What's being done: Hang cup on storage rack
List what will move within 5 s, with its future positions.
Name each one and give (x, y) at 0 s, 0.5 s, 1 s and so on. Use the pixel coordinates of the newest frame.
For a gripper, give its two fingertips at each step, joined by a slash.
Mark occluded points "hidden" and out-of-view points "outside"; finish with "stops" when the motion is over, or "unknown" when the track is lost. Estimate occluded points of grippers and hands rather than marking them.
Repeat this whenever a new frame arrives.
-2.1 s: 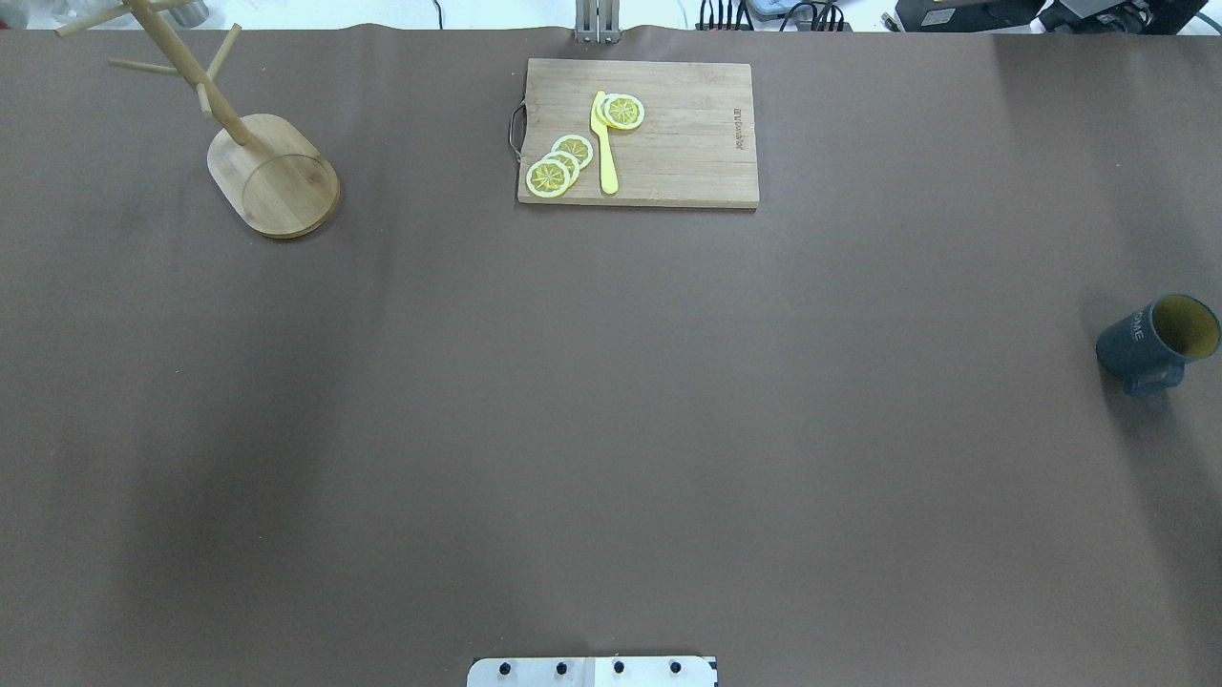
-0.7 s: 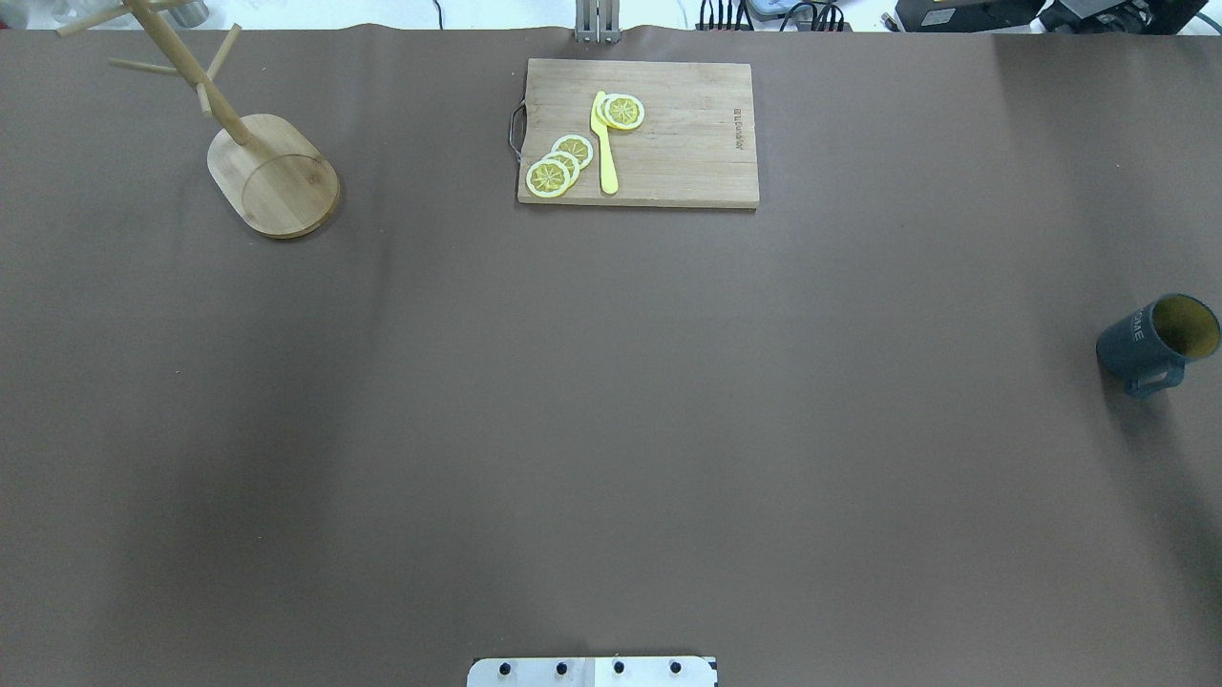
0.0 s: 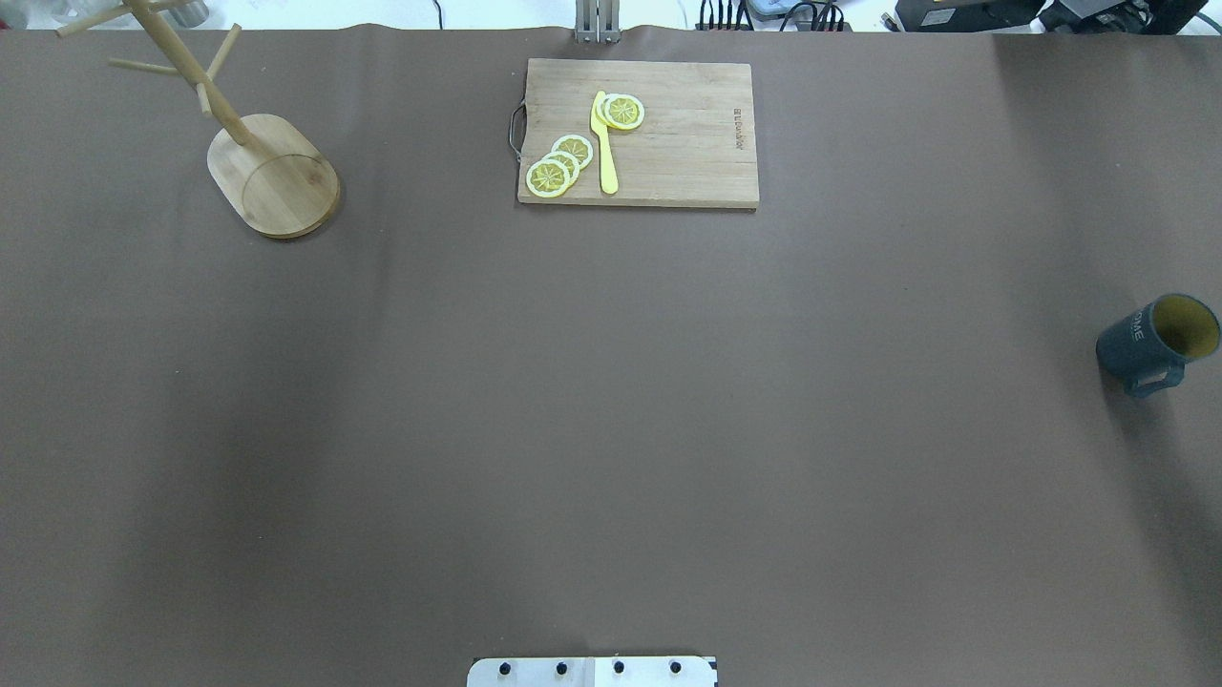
blue mug: (1155, 342) (1155, 342) (1155, 342) (1155, 342) (1155, 342) (1154, 342) (1152, 342) (1144, 331) (1116, 307) (1038, 284) (900, 269)
robot's right gripper: outside outside (1220, 296)/outside (1177, 306)/outside (1173, 320)/outside (1180, 324)/outside (1199, 318)/(1202, 317) (1194, 310)/(1197, 309) (1164, 280)/(1167, 279) (1077, 273)/(1080, 274) (947, 277)/(950, 278)

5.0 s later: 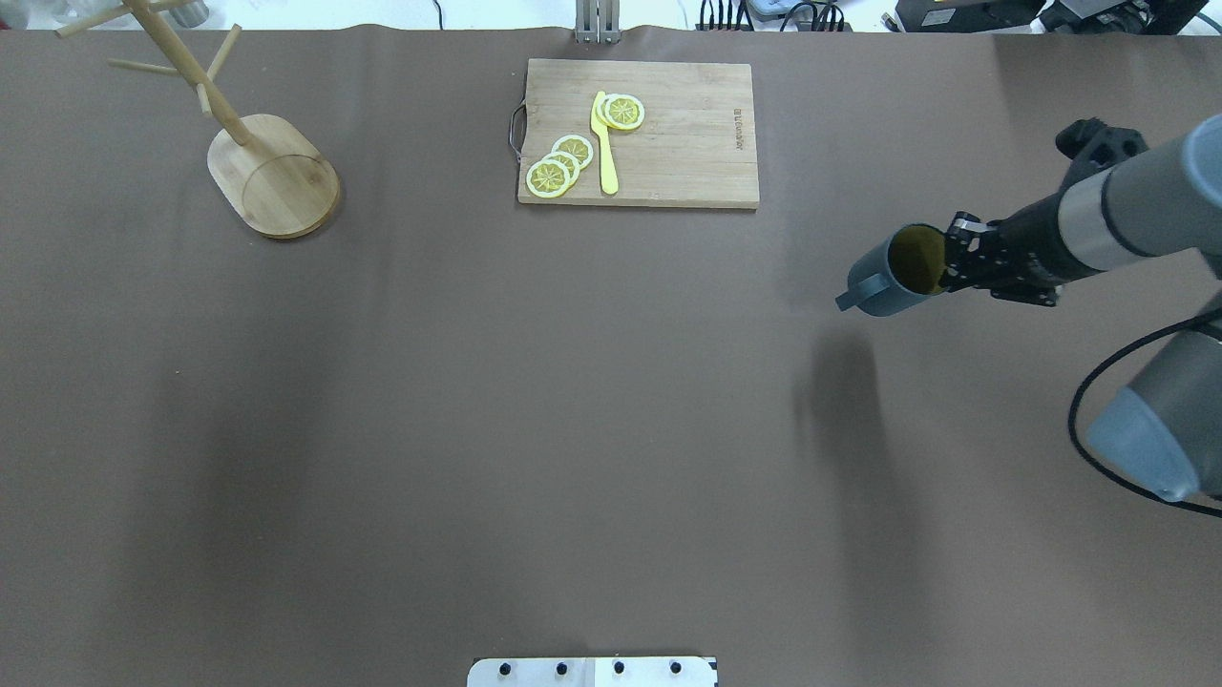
blue mug: (897, 269) (773, 283) (667, 296) (603, 305) (580, 322) stops
robot's left gripper: outside outside outside outside outside outside outside outside/(11, 191) (74, 194)/(114, 231) (223, 228)/(269, 266) (351, 251)/(400, 288)
robot's right gripper: (945, 277)/(947, 279) (800, 299)/(802, 302) (685, 314)/(687, 317) (611, 323)/(611, 326) (583, 338)/(585, 345) (608, 291)/(630, 328) (751, 229)/(817, 275) (932, 194)/(1018, 212) (1144, 175)/outside outside outside

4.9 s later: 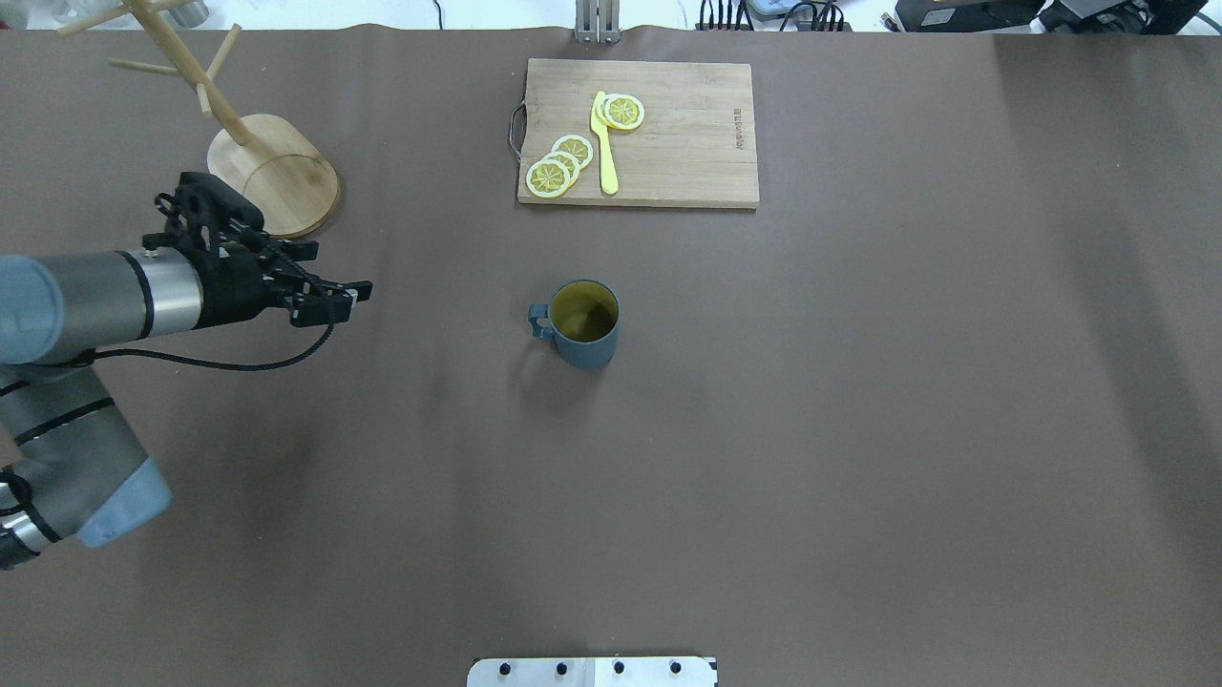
robot's left gripper: (318, 249)/(366, 286) (423, 269)/(472, 305) (460, 301)/(506, 338) (493, 310)/(536, 344) (511, 313)/(547, 341) (521, 313)/(551, 336) (528, 315)/(550, 331) (526, 316)/(547, 331) (527, 316)/(547, 330) (535, 314)/(553, 327) (541, 317)/(548, 321)

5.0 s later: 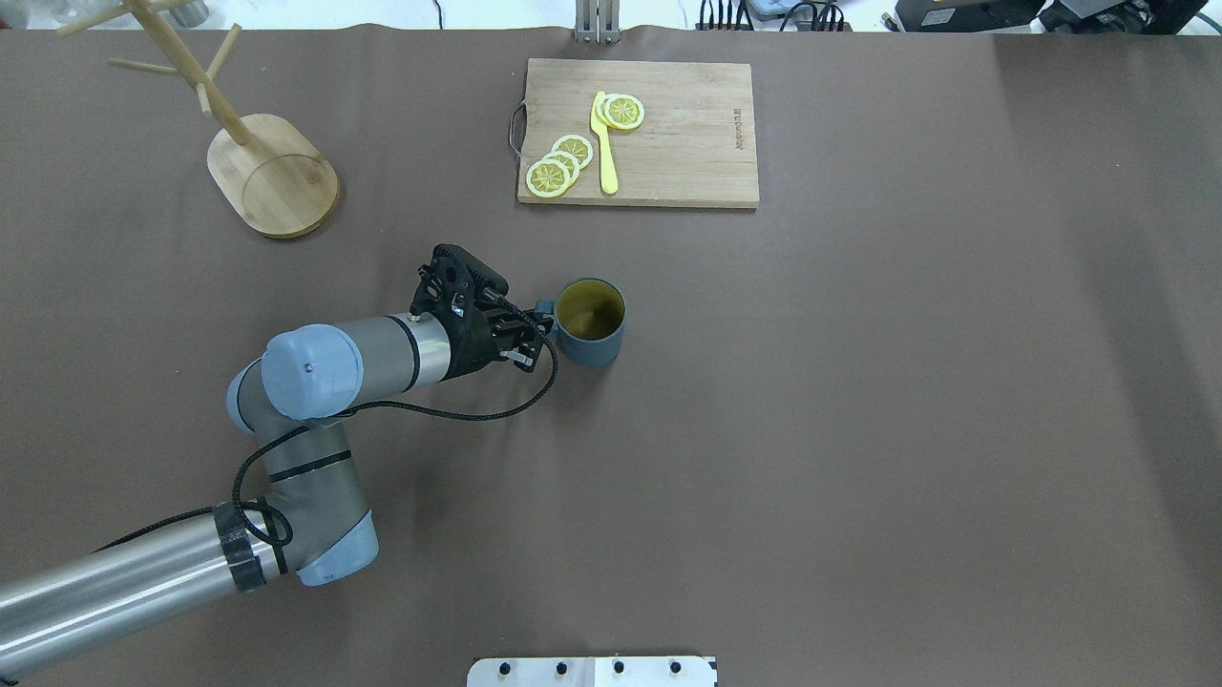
blue mug: (586, 322) (579, 329) (576, 315) (573, 288) (563, 246) (536, 203) (511, 154) (476, 91) (418, 38) (357, 14) (297, 3)
robot's left gripper: (541, 317)/(548, 321) (543, 316)/(545, 317) (542, 304)/(544, 305) (537, 283)/(539, 284) (527, 253)/(529, 253) (496, 221)/(498, 221) (484, 201)/(485, 199) (477, 156)/(478, 153) (443, 105)/(443, 102) (388, 49)/(387, 45) (323, 22)/(321, 18)

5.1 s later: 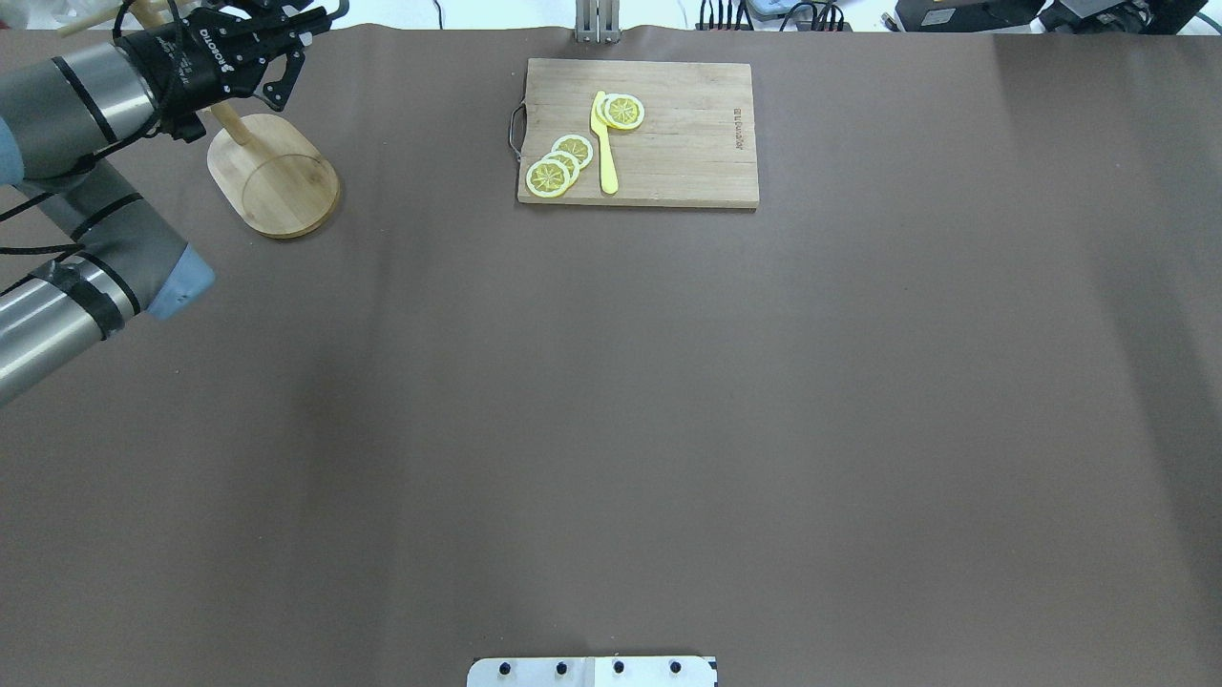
blue mug: (279, 0) (248, 6) (219, 12) (204, 13) (197, 11) (199, 15) (204, 23) stops
robot's left gripper: (313, 27)/(311, 24) (289, 51)/(288, 48) (268, 60)/(266, 57) (254, 64)/(252, 61) (245, 62)/(243, 59) (249, 68)/(239, 53) (260, 102)/(213, 27) (252, 103)/(201, 22) (252, 112)/(200, 18) (242, 144)/(201, 57) (220, 177)/(208, 126)

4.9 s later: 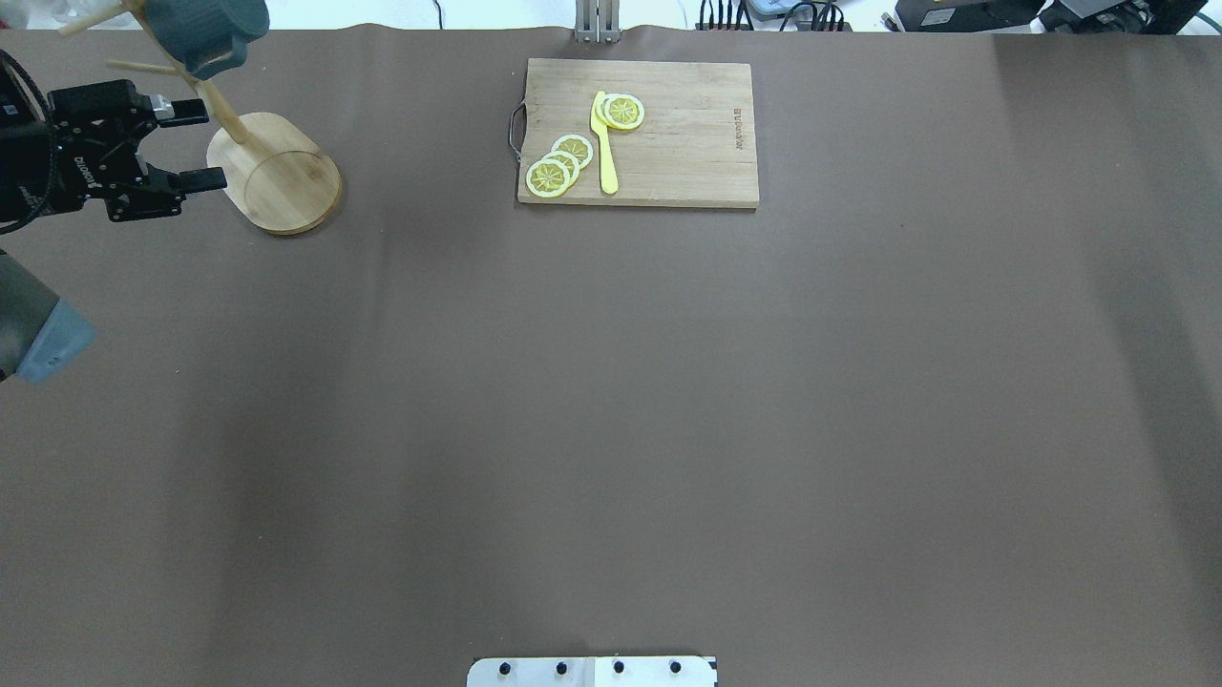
robot's left gripper: (227, 173)/(208, 112) (195, 181)/(200, 162) (158, 164)/(187, 178) (79, 122)/(127, 164) outside/(40, 145) outside outside outside outside outside outside

